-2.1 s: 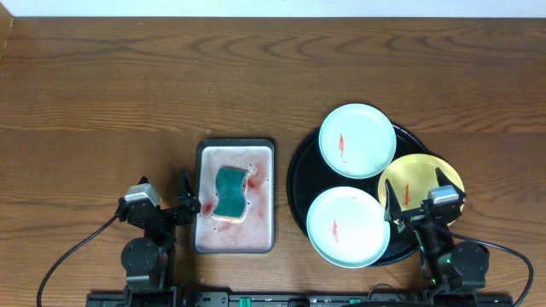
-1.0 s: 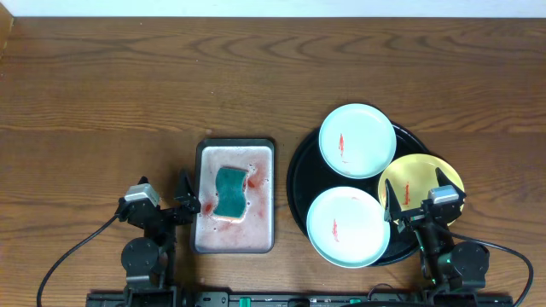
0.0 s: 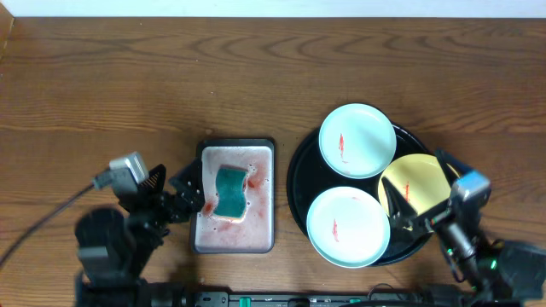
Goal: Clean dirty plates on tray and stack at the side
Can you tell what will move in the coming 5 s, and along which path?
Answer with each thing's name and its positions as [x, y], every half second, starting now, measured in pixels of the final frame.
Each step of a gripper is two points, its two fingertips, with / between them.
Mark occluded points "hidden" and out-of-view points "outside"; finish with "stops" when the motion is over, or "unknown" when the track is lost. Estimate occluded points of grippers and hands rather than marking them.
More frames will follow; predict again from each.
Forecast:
green sponge: [230, 194] [230, 194] [230, 194] [230, 194] [233, 194] [234, 191] [234, 187] [235, 182] [232, 173] [242, 170] [282, 174]
light green plate: [348, 227] [348, 227] [348, 227] [348, 227] [348, 227] [348, 227] [348, 227] [348, 227] [346, 224] [340, 207] [335, 196]
light green plate with red streak: [357, 141] [357, 141] [357, 141] [357, 141] [357, 141] [357, 141] [357, 141] [357, 141] [357, 141] [361, 133] [366, 124]
robot's left gripper: [165, 166]/[198, 160] [176, 173]/[210, 160] [192, 181]/[222, 171] [217, 188]/[242, 186] [230, 192]/[240, 191] [222, 183]/[246, 180] [225, 201]/[240, 198] [232, 188]/[234, 188] [229, 177]/[231, 177] [232, 177]/[234, 177] [285, 173]/[287, 173]
robot's right gripper: [384, 176]/[432, 151] [366, 143]/[401, 127] [359, 159]/[390, 152] [349, 174]/[382, 166] [350, 173]/[383, 167] [350, 170]/[383, 164] [350, 173]/[383, 167] [366, 206]/[387, 210] [376, 228]/[390, 233] [376, 204]/[376, 204] [369, 203]/[369, 203]

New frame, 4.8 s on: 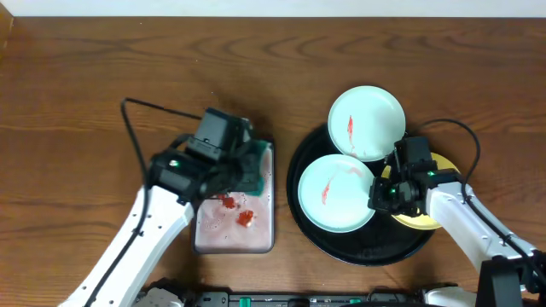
green sponge: [253, 168] [315, 182] [321, 191] [333, 186] [348, 191] [334, 192] [312, 180] [317, 182] [336, 190] [351, 199] [314, 182]
light green plate with red streak: [367, 124] [366, 124] [365, 124] [376, 128] [382, 131] [381, 131] [384, 132] [383, 133] [381, 133] stops
yellow plate: [423, 190] [423, 189] [423, 189] [422, 199] [422, 204] [422, 204] [419, 209] [419, 209] [422, 206] stops
robot's left gripper: [249, 174]/[251, 174] [317, 185]/[319, 185] [323, 200]/[325, 200] [311, 187]/[313, 187] [349, 197]/[351, 197] [335, 202]/[337, 202] [293, 185]/[295, 184] [330, 178]/[331, 178] [347, 185]/[349, 184] [350, 205]/[352, 205] [303, 199]/[305, 199]

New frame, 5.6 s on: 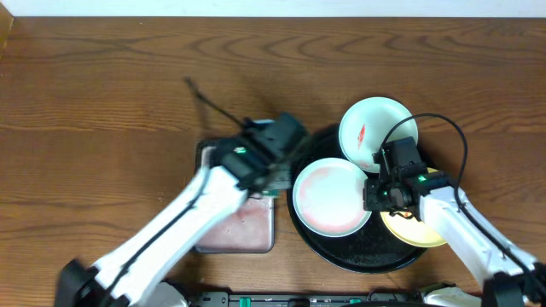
green sponge: [270, 162] [253, 172] [237, 181] [224, 188] stops
light green plate: [332, 197] [338, 190] [345, 183] [348, 177] [345, 177] [347, 176] [350, 176] [353, 176] [356, 177] [364, 179] [373, 189]
robot's left gripper: [259, 173]/[261, 173] [214, 183]/[216, 182] [208, 183]/[235, 174] [204, 185]/[239, 174] stops
robot's right gripper: [372, 196]/[372, 196] [395, 175]/[395, 175] [393, 168]/[393, 168] [374, 169]/[374, 169] [366, 169]/[366, 169] [367, 169]/[367, 169] [367, 169]/[367, 169] [368, 169]/[368, 169] [368, 169]/[368, 169] [376, 159]/[376, 159] [375, 156]/[375, 156]

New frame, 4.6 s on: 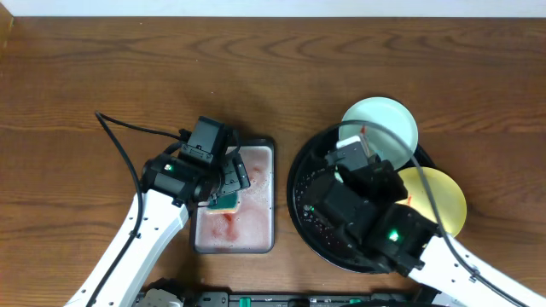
light green plate: [365, 179] [371, 192] [365, 208] [365, 207] [366, 199] [371, 176] [351, 169] [354, 166] [366, 161] [370, 156] [370, 172]
robot's right gripper: [376, 157]/[376, 157] [382, 159]/[384, 159] [410, 196]/[426, 200] [398, 210]/[407, 213] [404, 207]/[404, 207] [418, 180]/[418, 180] [392, 153]/[392, 153] [381, 154]/[381, 154] [389, 152]/[389, 152] [393, 152]/[393, 152] [399, 159]/[399, 159]

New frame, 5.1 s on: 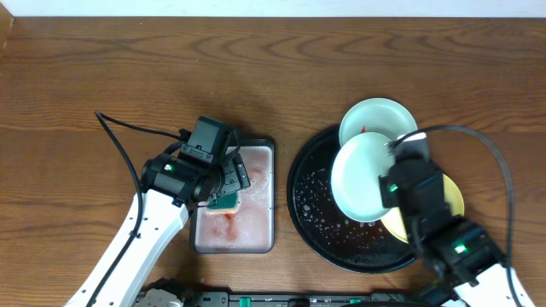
light green plate: [369, 177] [411, 155] [398, 187] [398, 187] [399, 163] [401, 139] [413, 133] [443, 135] [458, 136] stops
robot's right gripper: [402, 159]/[402, 159] [467, 148]/[467, 148] [509, 154]/[510, 155] [434, 180]/[450, 188] [422, 174]/[440, 179] [427, 176]/[427, 176] [438, 163]/[438, 163] [454, 158]/[454, 158] [464, 154]/[478, 167] [481, 176]/[490, 186] [485, 159]/[497, 171]

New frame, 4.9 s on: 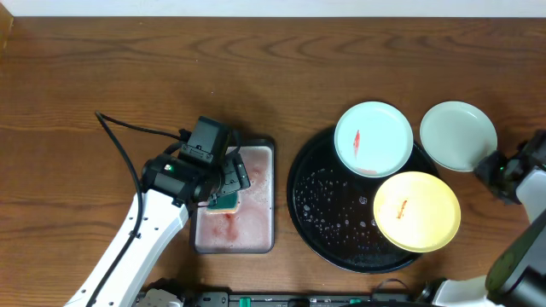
light green plate: [458, 136] [459, 138] [464, 145] stops
light green plate with red streak: [374, 139] [374, 139] [374, 139] [374, 139] [374, 139] [361, 136] [348, 134] [344, 134] stops
yellow plate: [416, 211] [416, 211] [416, 211] [416, 211] [416, 211] [408, 201] [382, 202] [371, 206] stops
robot's left gripper: [203, 185]/[239, 174] [203, 185]/[239, 174] [203, 185]/[239, 174] [203, 185]/[239, 174] [203, 185]/[239, 174] [203, 185]/[239, 174] [203, 185]/[239, 174] [203, 185]/[239, 174] [202, 183]/[242, 170] [216, 204]/[230, 200] [223, 205]/[243, 201]
robot's right gripper: [483, 166]/[493, 177] [479, 162]/[488, 171] [491, 158]/[504, 171] [458, 201]/[477, 214] [453, 210]/[472, 222] [447, 220]/[447, 220] [428, 213]/[428, 213] [394, 199]/[399, 199] [383, 161]/[396, 160] [383, 169]/[393, 168] [385, 169]/[395, 168]

